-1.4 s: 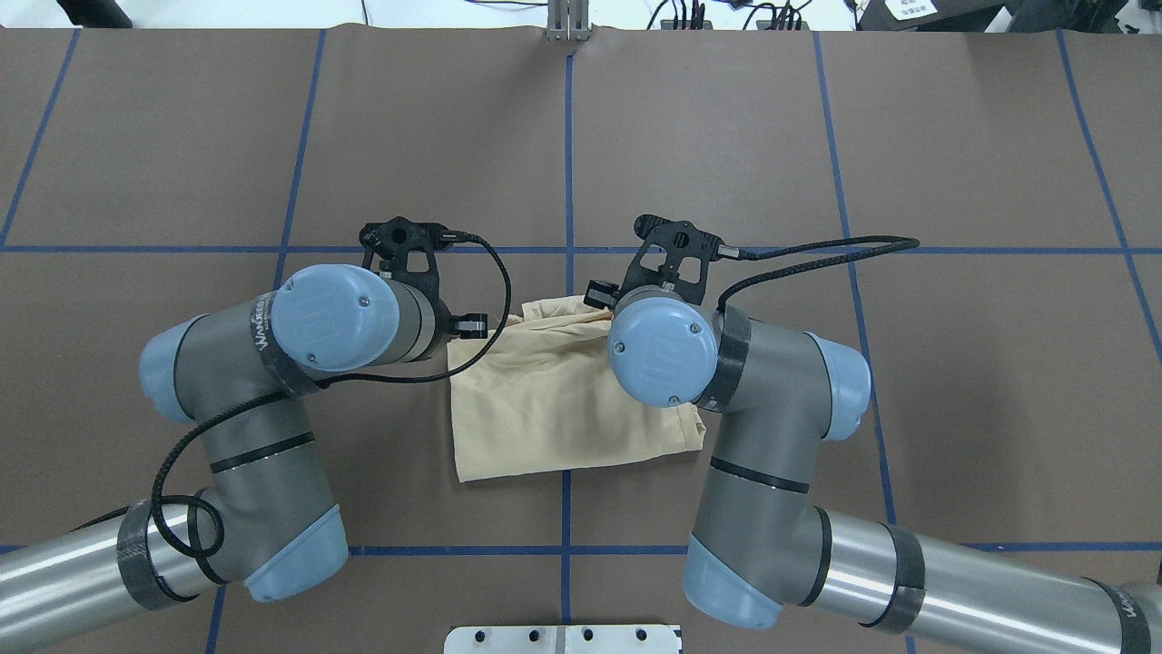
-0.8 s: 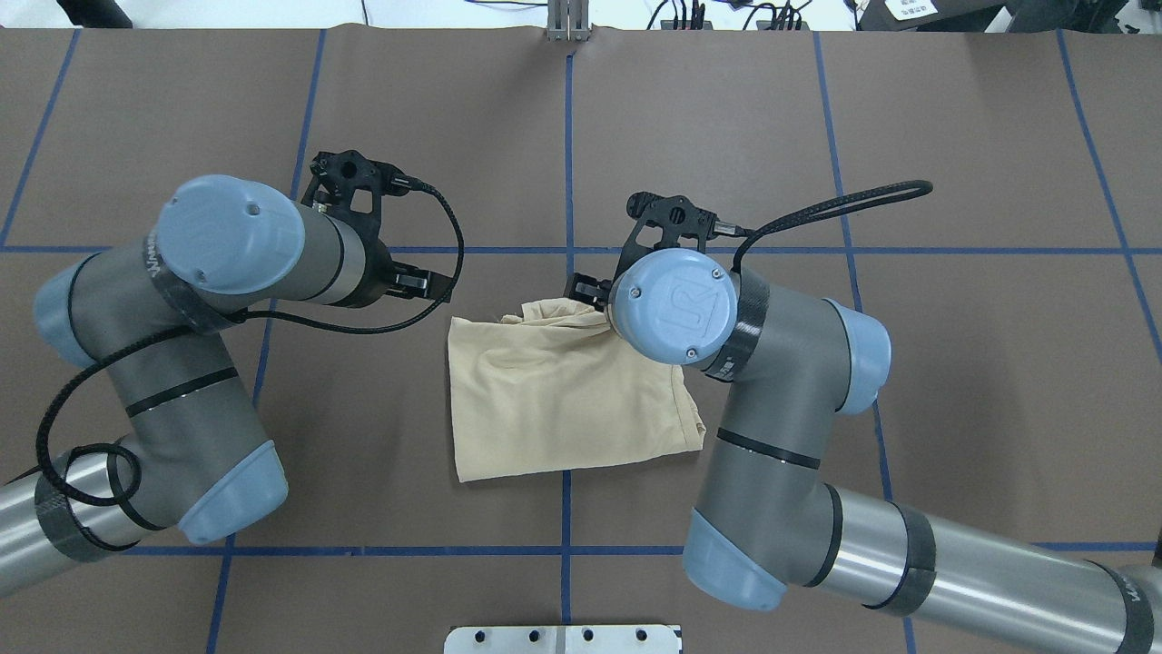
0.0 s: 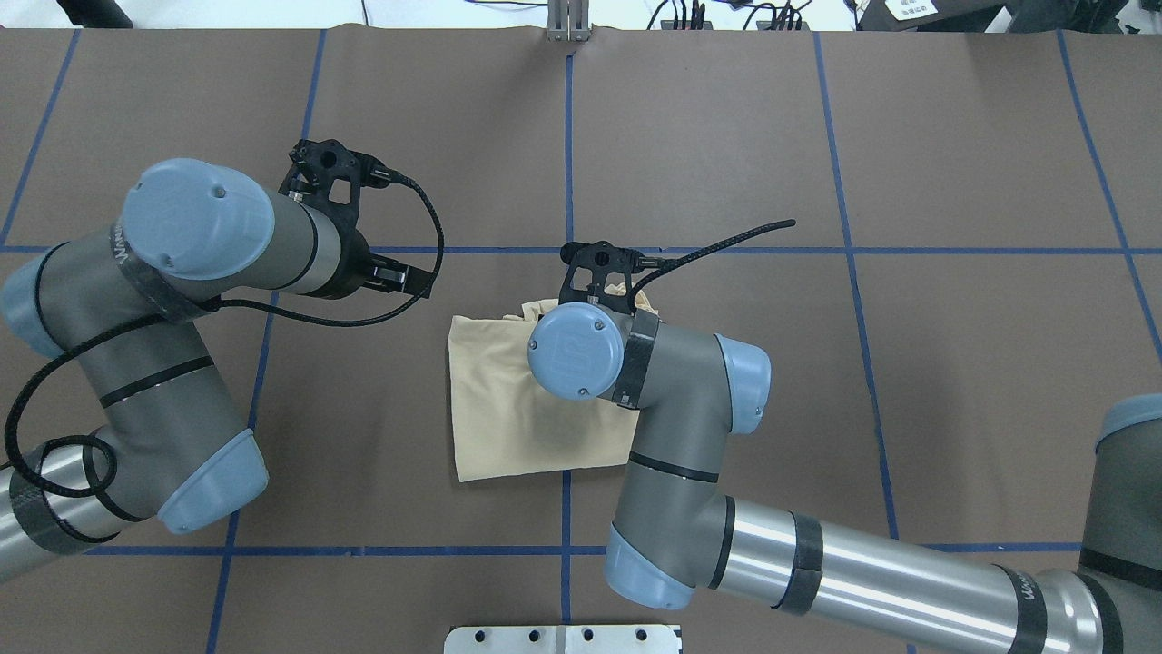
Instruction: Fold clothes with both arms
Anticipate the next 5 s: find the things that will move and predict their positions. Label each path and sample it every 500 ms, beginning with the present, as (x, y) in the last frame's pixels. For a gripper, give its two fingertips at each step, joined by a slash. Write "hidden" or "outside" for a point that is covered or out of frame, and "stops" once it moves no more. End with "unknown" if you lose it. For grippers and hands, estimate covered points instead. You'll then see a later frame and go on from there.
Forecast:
robot's left gripper: (352, 266)/(420, 285) (352, 267)/(421, 285) (352, 266)/(421, 285) (315, 262)/(387, 281) (189, 229)/(264, 258) (87, 216)/(163, 248) outside outside outside outside outside
robot's right gripper: (581, 327)/(624, 333) (627, 265)/(650, 266) (625, 227)/(676, 232) (697, 209)/(771, 210) (876, 221)/(956, 213) (1140, 257)/outside outside outside outside stops

